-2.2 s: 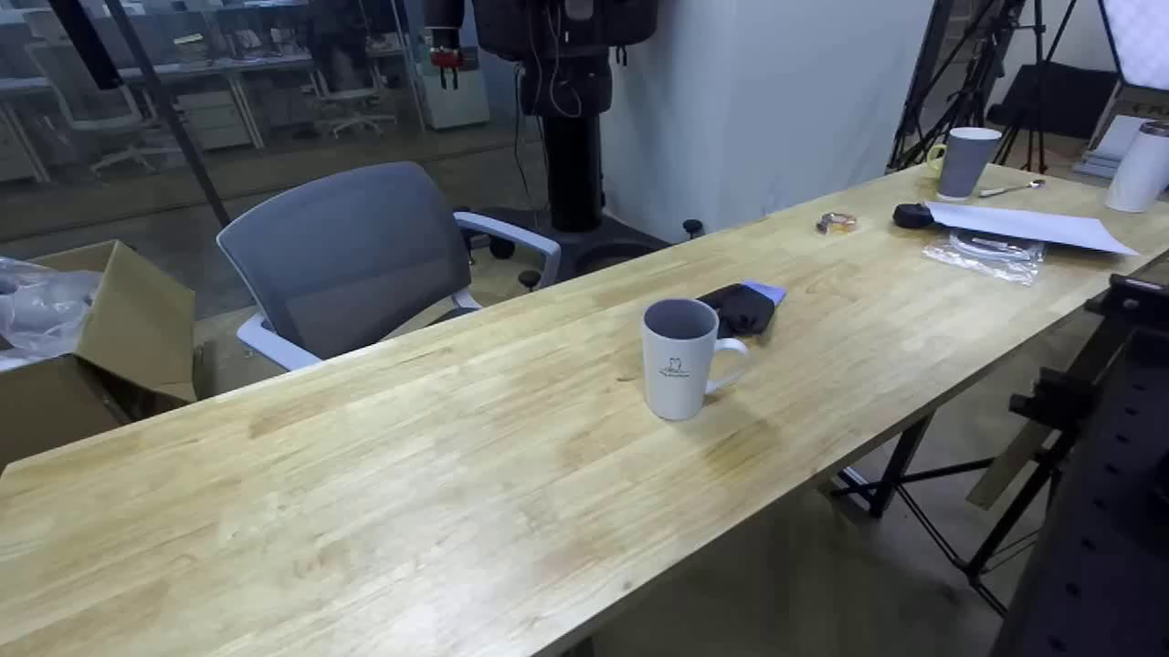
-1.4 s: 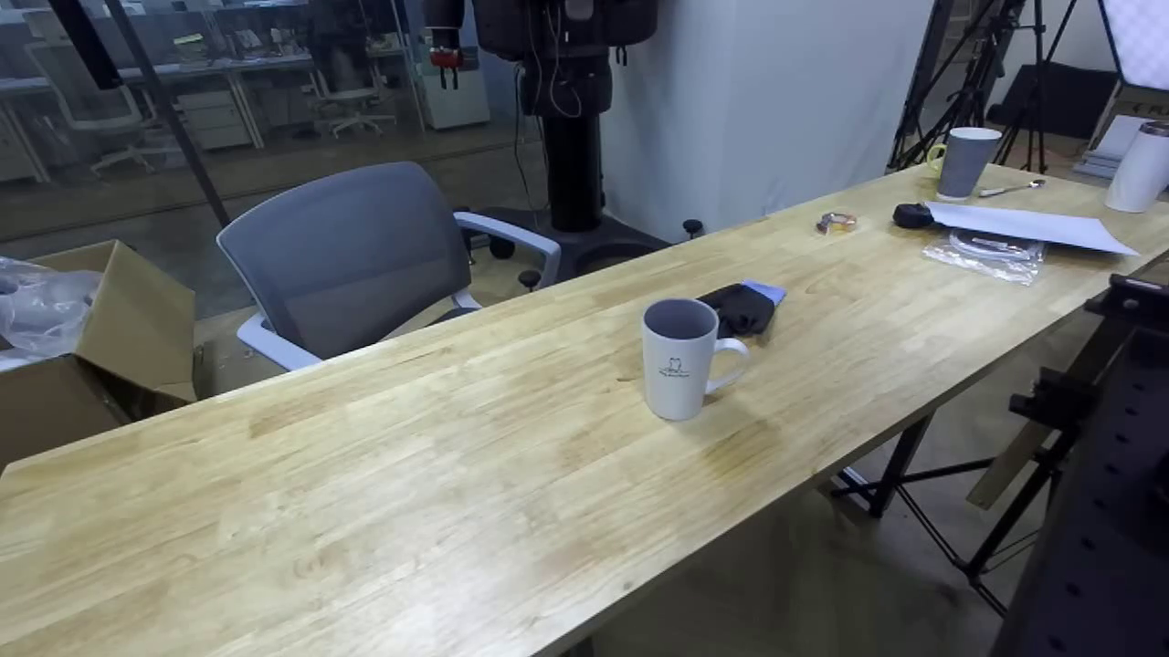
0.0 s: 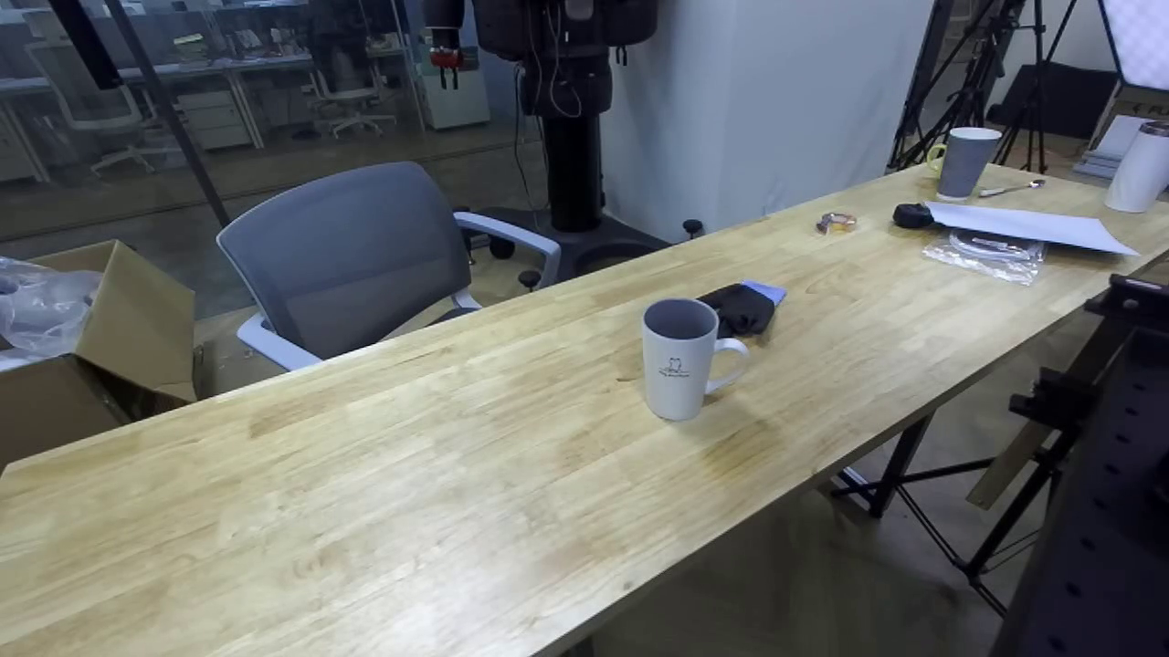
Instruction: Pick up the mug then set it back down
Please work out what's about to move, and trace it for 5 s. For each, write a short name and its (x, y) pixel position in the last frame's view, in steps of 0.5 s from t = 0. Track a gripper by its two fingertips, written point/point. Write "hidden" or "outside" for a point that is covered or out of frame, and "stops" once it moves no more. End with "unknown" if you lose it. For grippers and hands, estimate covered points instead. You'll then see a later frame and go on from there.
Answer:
gripper: outside outside outside outside outside outside (686, 15)/(600, 24) (709, 109)/(631, 128) (720, 161)/(650, 186) (721, 174)/(653, 199) (720, 173)/(652, 198)

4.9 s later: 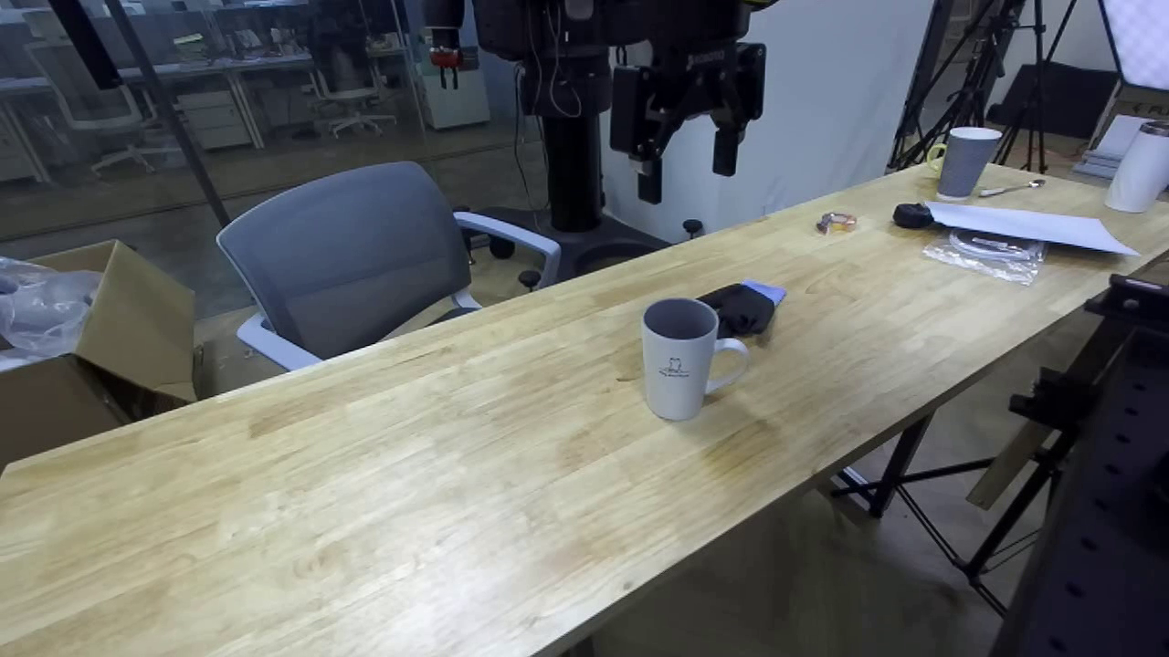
gripper: (720, 173)/(652, 198) (692, 167)/(623, 190) (655, 205)/(584, 226) (678, 265)/(612, 288) (689, 289)/(629, 317) (682, 310)/(623, 340) (682, 328)/(623, 361) (688, 342)/(632, 377) (675, 360)/(645, 380) (660, 365)/(654, 368) (660, 362)/(655, 366)

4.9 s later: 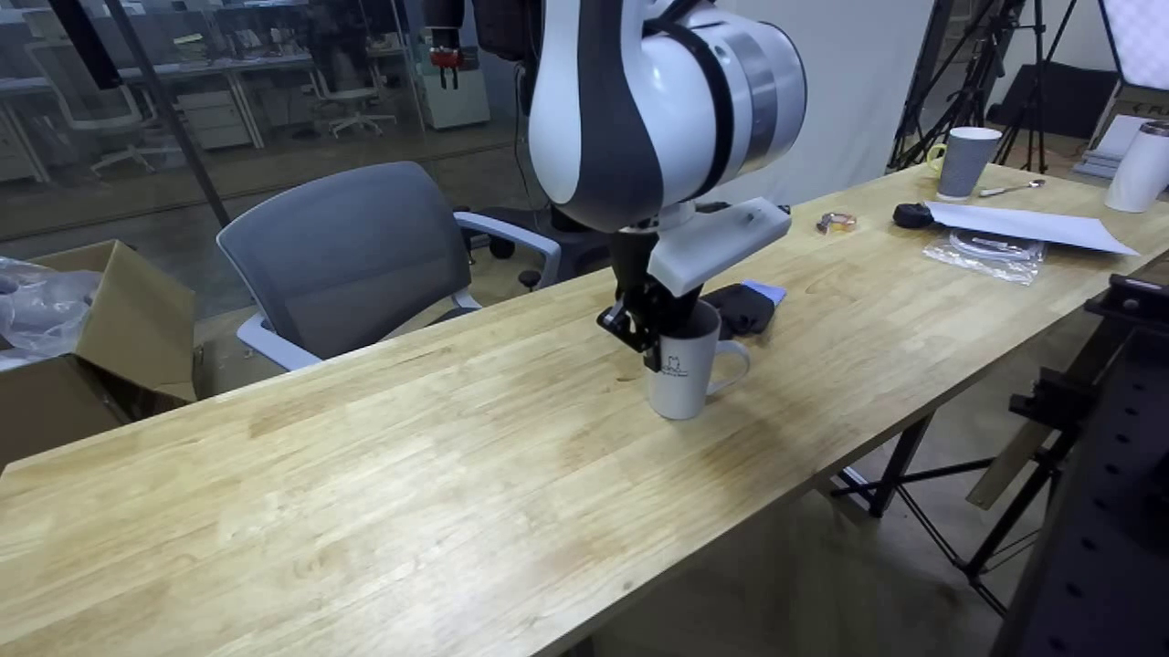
white mug with logo: (685, 360) (671, 341) (653, 323) (634, 305) (617, 289) (616, 281) (615, 272) (615, 266) (624, 264) (643, 261) (695, 277)
gripper: (660, 363)/(654, 367) (647, 344)/(641, 348) (625, 306)/(619, 309) (616, 292)/(610, 295) (586, 288)/(579, 291) (579, 270)/(573, 273) (587, 264)/(581, 267) (589, 262)/(583, 265) (593, 261)/(587, 263) (606, 260)/(600, 262) (687, 274)/(682, 276)

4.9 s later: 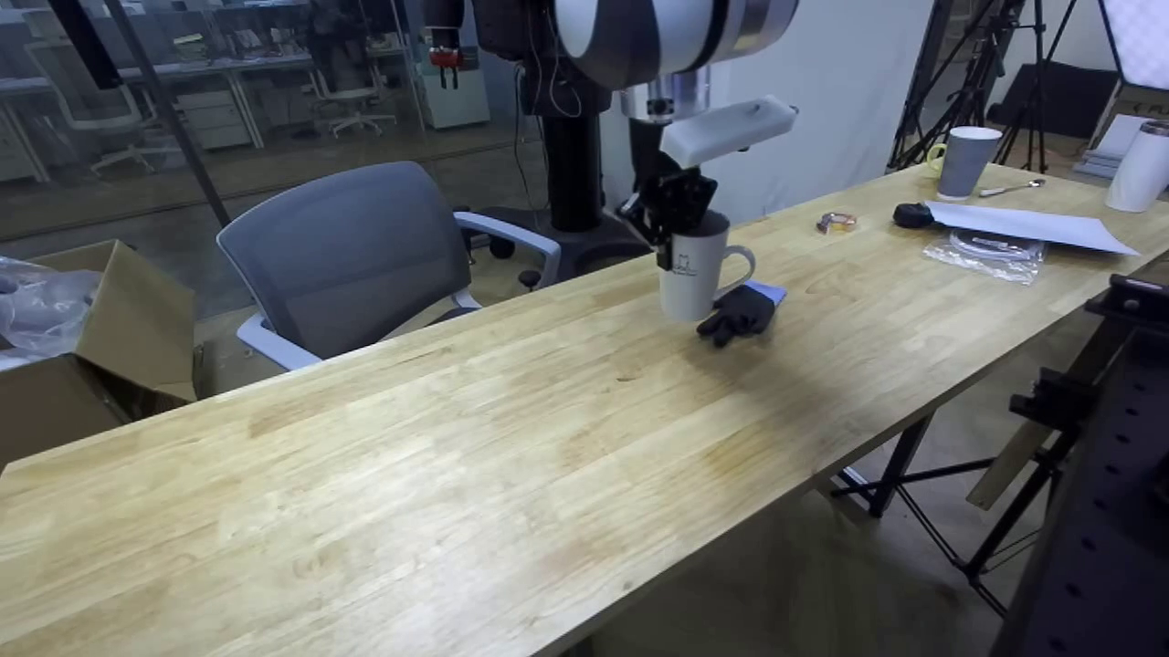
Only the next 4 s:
white mug with logo: (696, 266) (693, 306) (690, 345) (684, 347) stops
gripper: (672, 265)/(667, 267) (687, 313)/(681, 316) (666, 346)/(660, 350) (654, 351)/(648, 355) (651, 351)/(645, 355) (656, 349)/(641, 357) (687, 319)/(642, 344) (691, 280)/(631, 314) (692, 275)/(631, 309)

